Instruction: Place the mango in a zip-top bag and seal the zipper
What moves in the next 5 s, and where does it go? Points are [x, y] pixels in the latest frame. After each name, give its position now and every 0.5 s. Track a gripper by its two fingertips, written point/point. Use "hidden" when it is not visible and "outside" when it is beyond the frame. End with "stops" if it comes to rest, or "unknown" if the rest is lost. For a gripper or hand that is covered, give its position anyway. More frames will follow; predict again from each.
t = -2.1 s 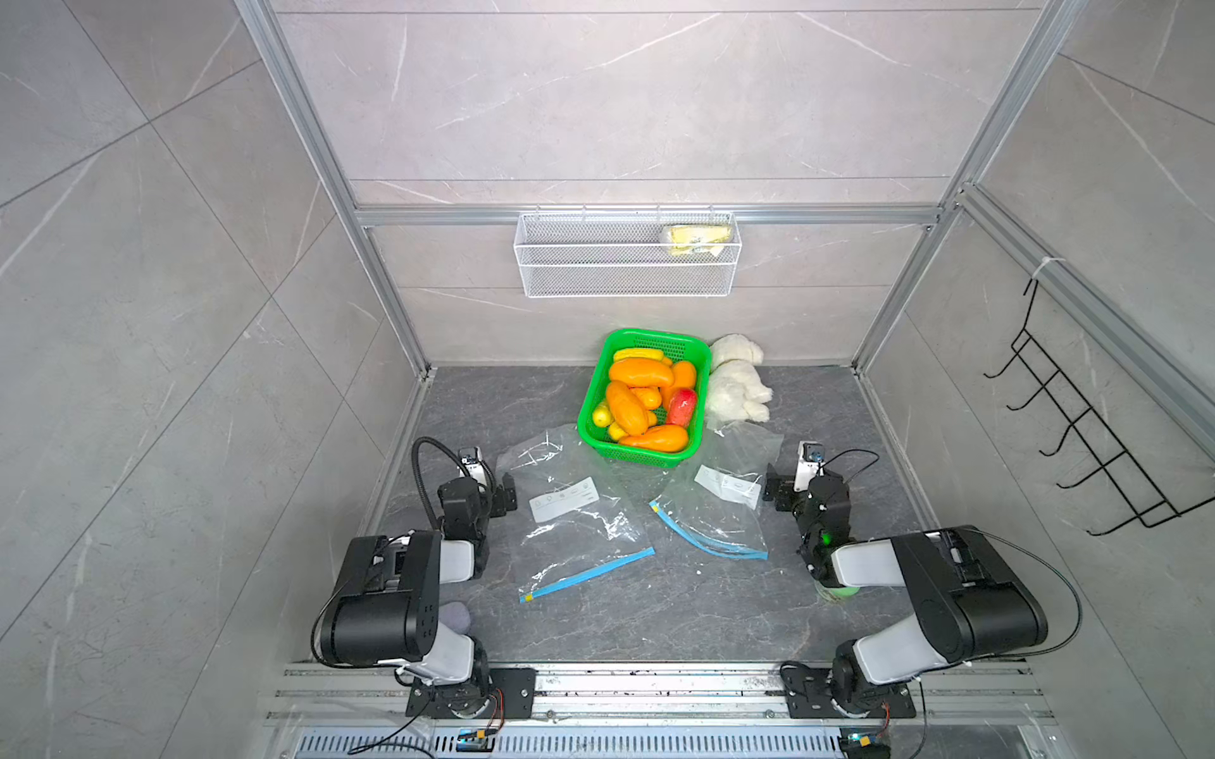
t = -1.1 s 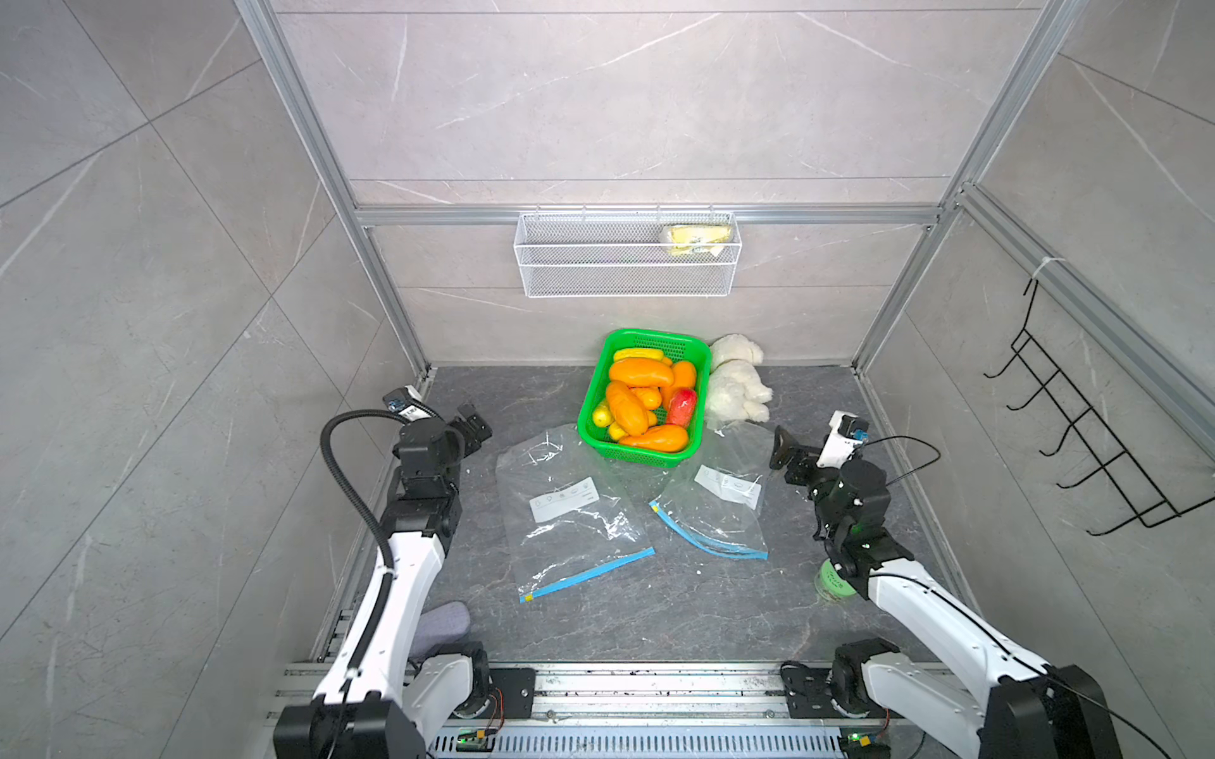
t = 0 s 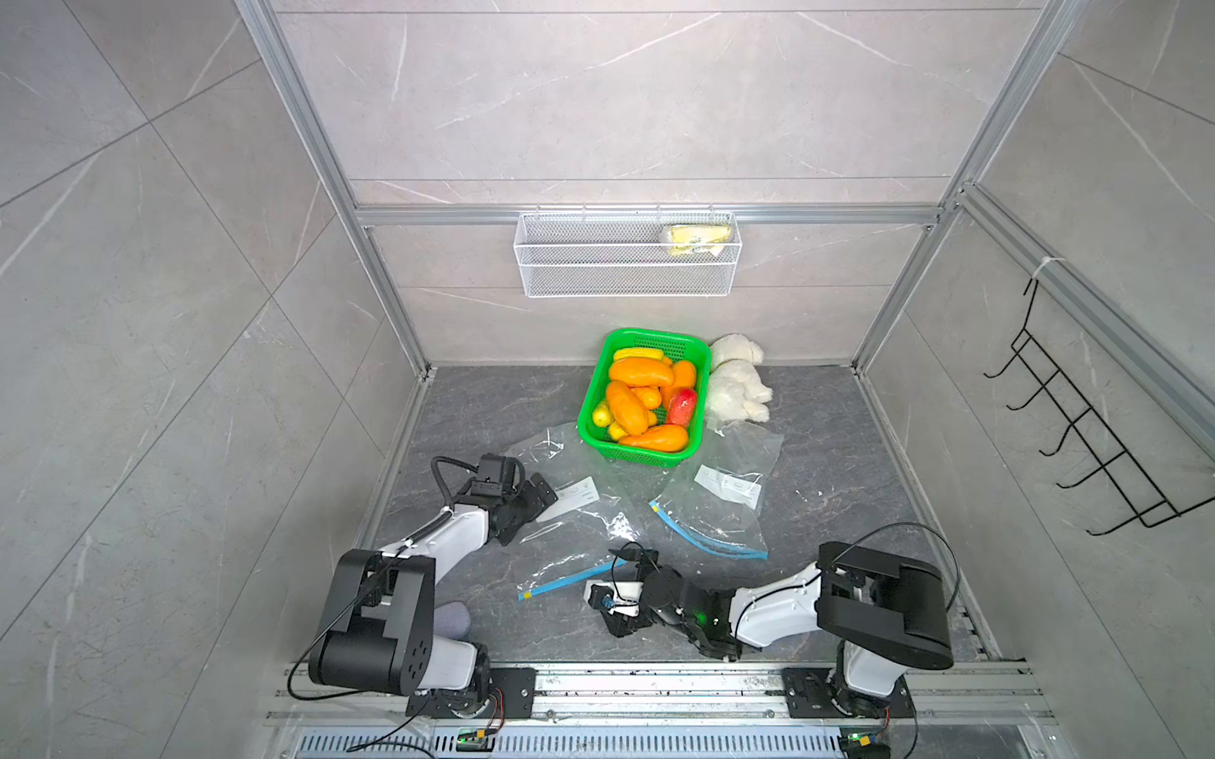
clear zip-top bag with blue zipper: [571, 507] [571, 507] [571, 507] [571, 507] [569, 502] [556, 477] [544, 453] [542, 443] [540, 440] [533, 440] [522, 440]
robot's left gripper: [527, 520]/[558, 491] [538, 504]/[566, 477] [540, 503]/[568, 476] [541, 501]/[569, 475] [542, 499]/[570, 474] [515, 484]/[550, 459] [516, 509]/[538, 483] [547, 489]/[565, 468] [547, 487]/[555, 480] [525, 461]/[525, 461] [519, 443]/[519, 443]
robot's right gripper: [599, 603]/[610, 551] [597, 579]/[602, 535] [593, 569]/[597, 531] [595, 573]/[597, 529] [595, 558]/[596, 528] [591, 523]/[591, 522] [574, 473]/[575, 472] [568, 478]/[569, 478] [567, 466]/[568, 465] [571, 449]/[575, 446] [594, 413]/[623, 398]

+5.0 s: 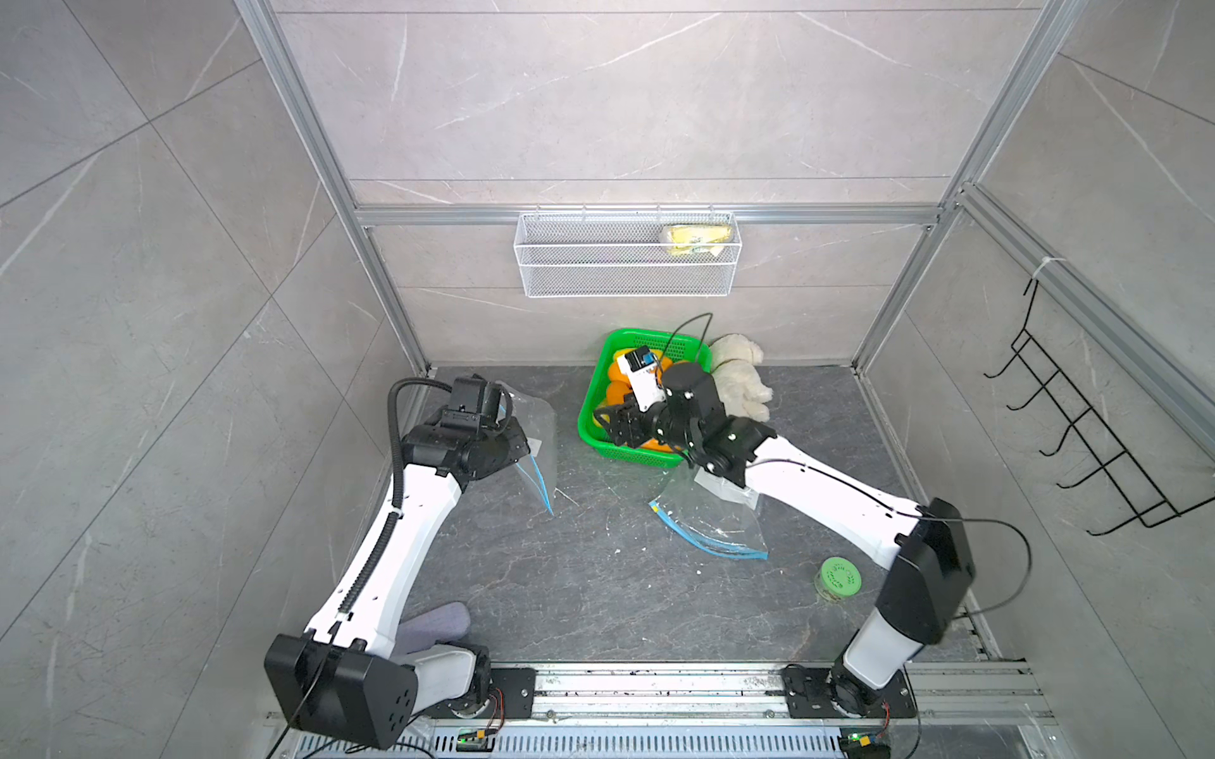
clear zip-top bag with blue zipper: [522, 440] [541, 431] [571, 429] [565, 419] [562, 416] [564, 416] [560, 412] stops
orange mango: [626, 408] [626, 408] [626, 408] [620, 401] [600, 398] [590, 419] [589, 419] [576, 428] [566, 438] [556, 405] [548, 399]
robot's left gripper: [519, 443]/[519, 443] [572, 428]/[572, 428] [586, 417]/[586, 417] [577, 405]/[577, 405] [575, 405]/[575, 405] [575, 402]/[576, 402] [573, 405]/[574, 405] [566, 409]/[567, 409] [559, 418]/[559, 418] [563, 418]/[563, 418] [553, 422]/[554, 422]
robot's right gripper: [594, 413]/[623, 398] [606, 419]/[635, 405] [615, 416]/[641, 402] [621, 422]/[637, 415] [607, 414]/[618, 405] [595, 434]/[606, 426] [591, 431]/[607, 422] [576, 423]/[594, 413] [561, 450]/[578, 439] [554, 414]/[572, 410] [551, 415]/[578, 409]

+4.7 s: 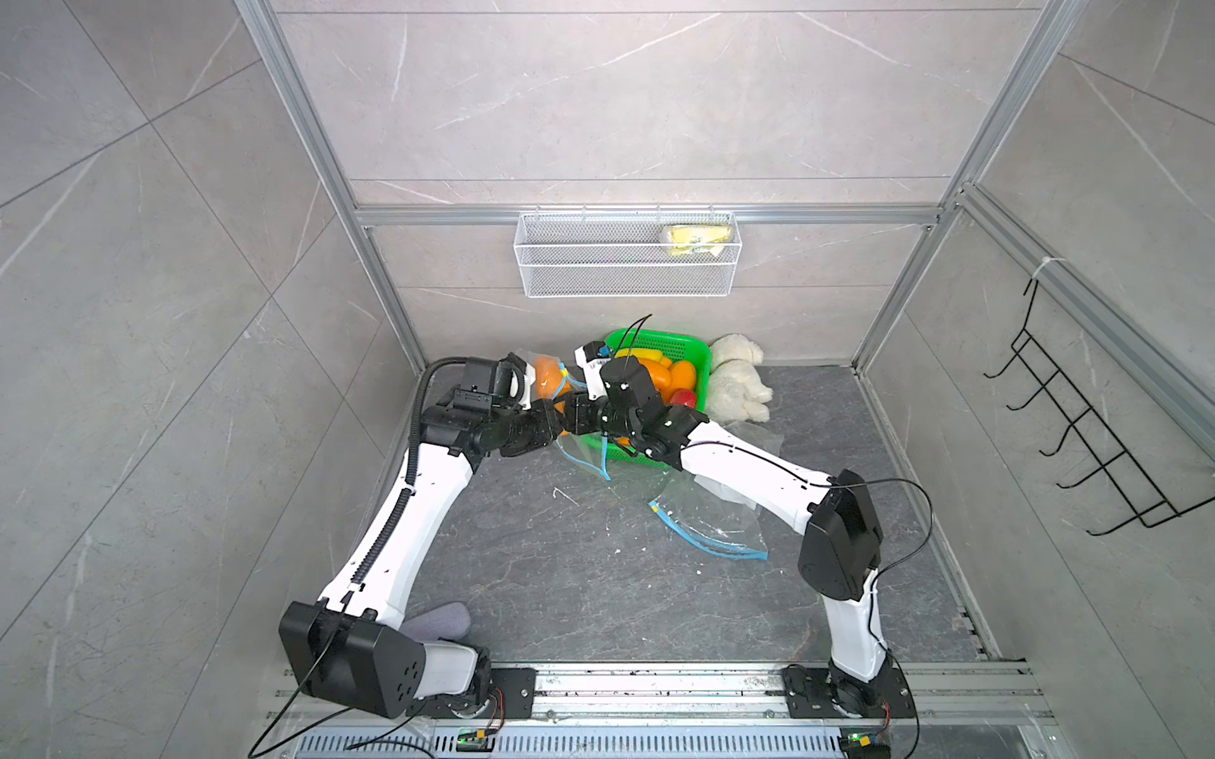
clear zip-top bag with blue zipper: [562, 412] [548, 420] [534, 429] [550, 426] [567, 424] [562, 424] [552, 425] [557, 426] [554, 438] [550, 450] [548, 454]
orange mango: [551, 381] [547, 411] [543, 440] [548, 441] [552, 442] [549, 443] [545, 444] [548, 446] [547, 456] [544, 464] [541, 470]
large orange mango: [642, 372] [640, 372] [638, 372] [638, 370] [638, 367] [633, 366] [631, 365] [615, 403] [595, 450] [586, 466] [576, 468]
robot's left gripper: [567, 425]/[567, 425] [538, 418]/[538, 418] [535, 417]/[535, 417] [538, 418]/[538, 418] [574, 389]/[574, 389] [564, 402]/[564, 402] [548, 407]/[548, 407] [559, 403]/[559, 403] [562, 416]/[562, 416] [552, 449]/[552, 449] [552, 459]/[552, 459]
robot's right gripper: [550, 404]/[569, 402] [563, 422]/[592, 410] [615, 388]/[654, 381] [623, 375]/[656, 356] [628, 386]/[659, 363] [635, 385]/[653, 376] [630, 388]/[649, 380] [642, 419]/[661, 405] [605, 471]/[619, 453] [598, 496]/[614, 480] [591, 483]/[611, 471]

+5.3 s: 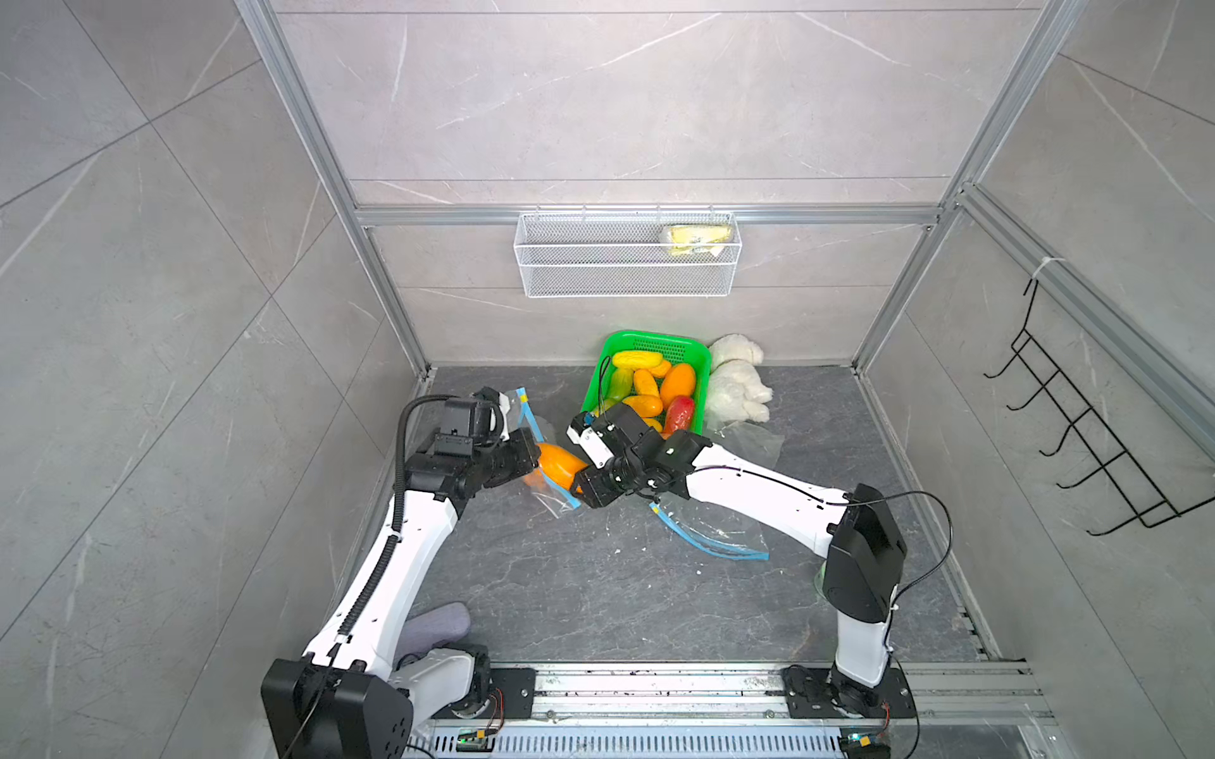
clear zip-top bag with blue zipper: [543, 455] [531, 439] [547, 430] [558, 431] [562, 431] [560, 429] [547, 436] stops
orange mango: [537, 474] [514, 469] hidden hidden [554, 421] [556, 450] [543, 457] stops
large orange mango: [566, 469] [547, 471] [569, 450] [574, 438] [560, 419] [558, 450] [547, 452] stops
robot's left gripper: [545, 448]/[545, 448] [550, 418]/[551, 418] [559, 428]/[559, 428] [585, 455]/[585, 455] [582, 448]/[582, 448] [560, 434]/[560, 434] [548, 431]/[548, 431] [535, 420]/[535, 420] stops
robot's right gripper: [573, 492]/[593, 479] [549, 486]/[569, 477] [568, 467]/[590, 465] [585, 477]/[606, 477] [567, 454]/[588, 455] [572, 447]/[600, 446] [616, 424]/[653, 419] [617, 416]/[650, 412] [588, 424]/[620, 419] [594, 418]/[619, 410] [607, 424]/[619, 419]

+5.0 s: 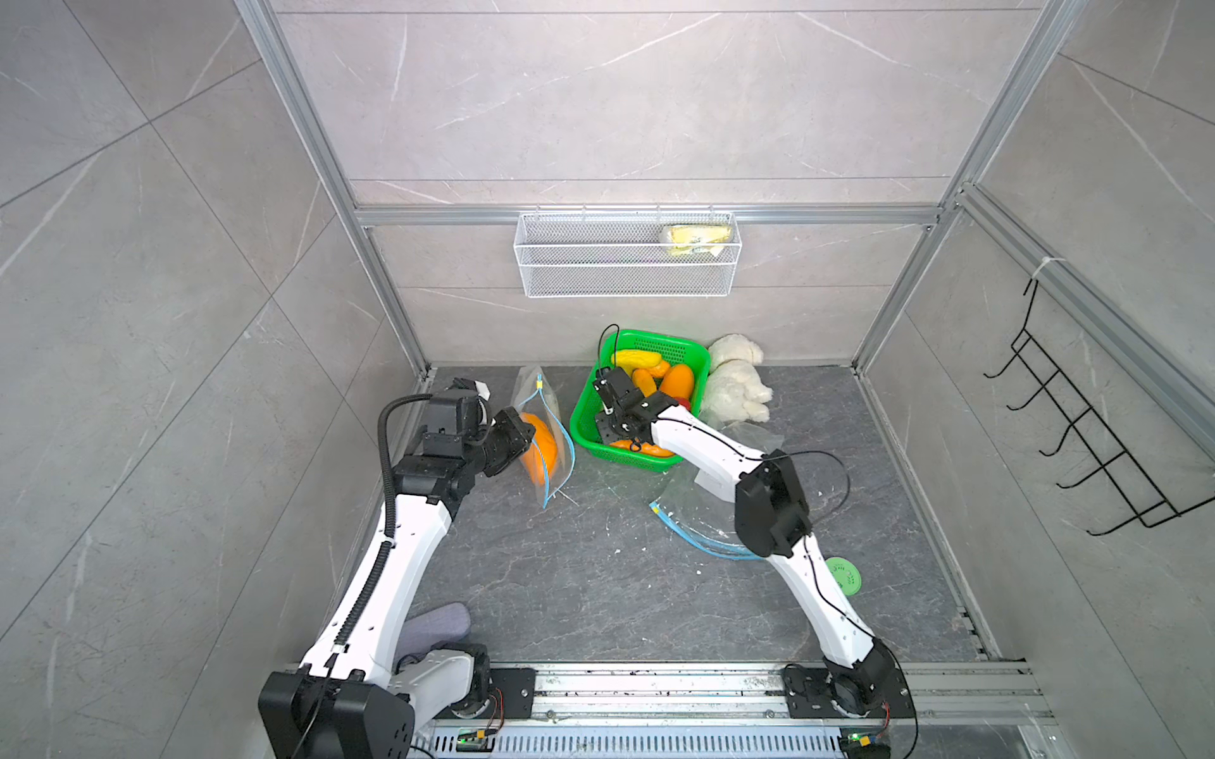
clear zip-top bag with blue zipper: [543, 435] [551, 431] [552, 421] [552, 421] [543, 427] [530, 431] [537, 446] [551, 450] [563, 451] stops
orange mango: [535, 452] [542, 456] [541, 450] [534, 450] [526, 461] [524, 457] [526, 480] [534, 480] [543, 479] stops
large orange mango: [541, 446] [550, 451] [552, 444] [556, 448] [541, 455] [552, 474] [556, 495] [560, 499] stops
yellow-green mango: hidden [607, 398] [577, 406] [560, 412] [556, 423] [503, 436] [501, 465] [514, 459] [528, 455] stops
yellow-orange mango: [636, 359] [636, 361] [636, 361] [636, 361] [636, 361] [636, 362] [636, 370] [636, 370] [650, 374] [623, 391] [592, 410]
robot's left gripper: [538, 426]/[538, 426] [565, 415]/[566, 415] [563, 406]/[563, 406] [561, 404]/[561, 404] [535, 397]/[535, 397] [518, 383]/[518, 382] [533, 391]/[533, 391] [550, 400]/[550, 400] [563, 417]/[563, 417] [574, 418]/[574, 418] [574, 413]/[574, 413]
robot's right gripper: [607, 424]/[619, 419] [615, 410]/[628, 405] [580, 422]/[591, 416] [557, 413]/[581, 403] [610, 379]/[639, 376] [617, 387]/[645, 383] [635, 398]/[662, 395] [641, 401]/[654, 399] [640, 385]/[655, 382] [613, 413]/[625, 404] [591, 428]/[602, 418]

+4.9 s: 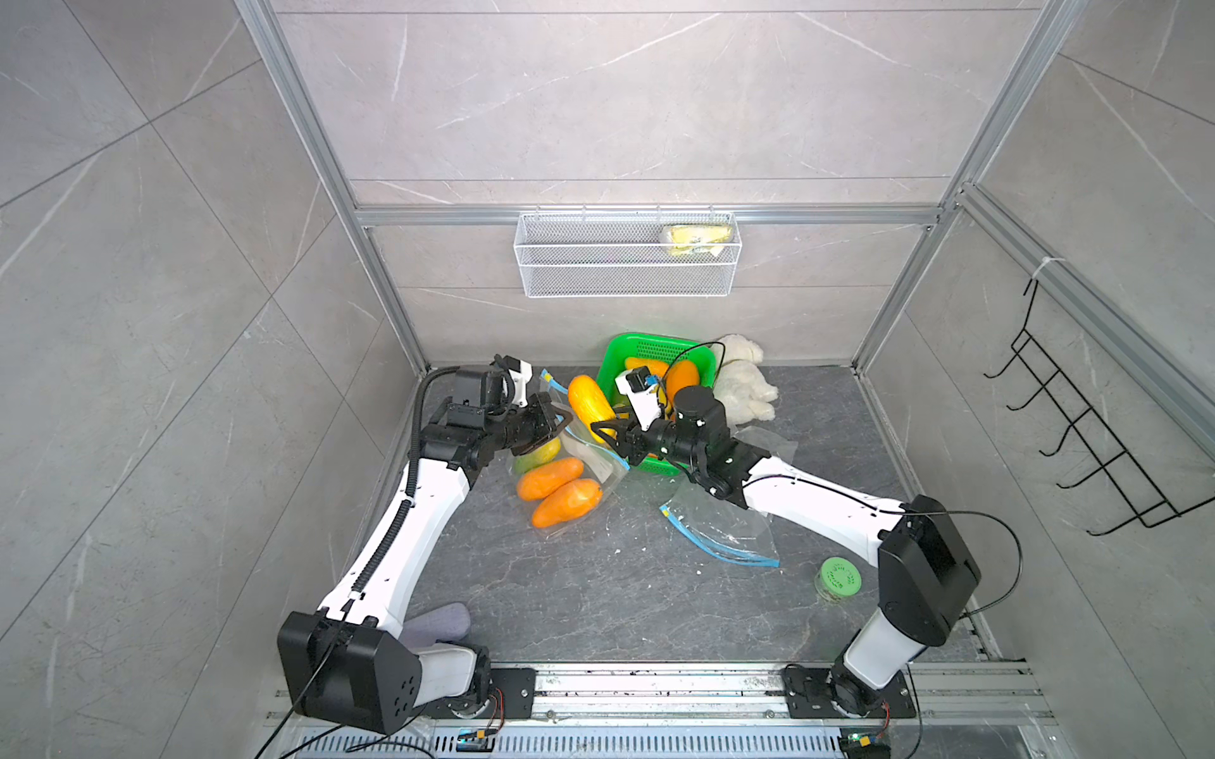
clear zip-top bag with blue zipper: [570, 454] [558, 454] [552, 454] [552, 454] [549, 455] [552, 455] [541, 459] [541, 459] [543, 459] [554, 459] [554, 459]
orange mango: [551, 478] [541, 482] [539, 482] [539, 482] [539, 484] stops
yellow-green mango: [537, 454] [524, 459] [522, 457] [522, 457] [522, 457] [526, 457] [509, 467] [511, 465] [513, 465] [526, 459] [526, 459]
yellow-orange mango: [592, 408] [589, 417] [582, 423] [576, 427] [562, 438] [539, 478] [530, 480] [530, 480] [532, 480] [545, 472] [543, 472]
yellow mango: [613, 425] [613, 425] hidden hidden hidden [613, 425] [613, 425] [613, 431] [617, 429] [606, 397] [583, 414]
robot's left gripper: [574, 415]/[574, 415] [568, 410]/[568, 410] [566, 406]/[566, 406] [566, 409]/[566, 409] [565, 408]/[565, 408] [548, 410]/[548, 410] [538, 409]/[538, 409] [539, 408]/[539, 408] [543, 409]/[543, 409] [568, 414]/[568, 414] [568, 413]/[569, 413]
robot's right gripper: [593, 425]/[604, 415] [588, 439]/[600, 425] [582, 442]/[592, 425] [584, 453]/[594, 434] [568, 447]/[590, 413] [626, 392]/[663, 385] [610, 406]/[640, 409] [602, 418]/[628, 419] [608, 411]/[626, 411] [600, 382]/[616, 376] [579, 418]/[593, 407]

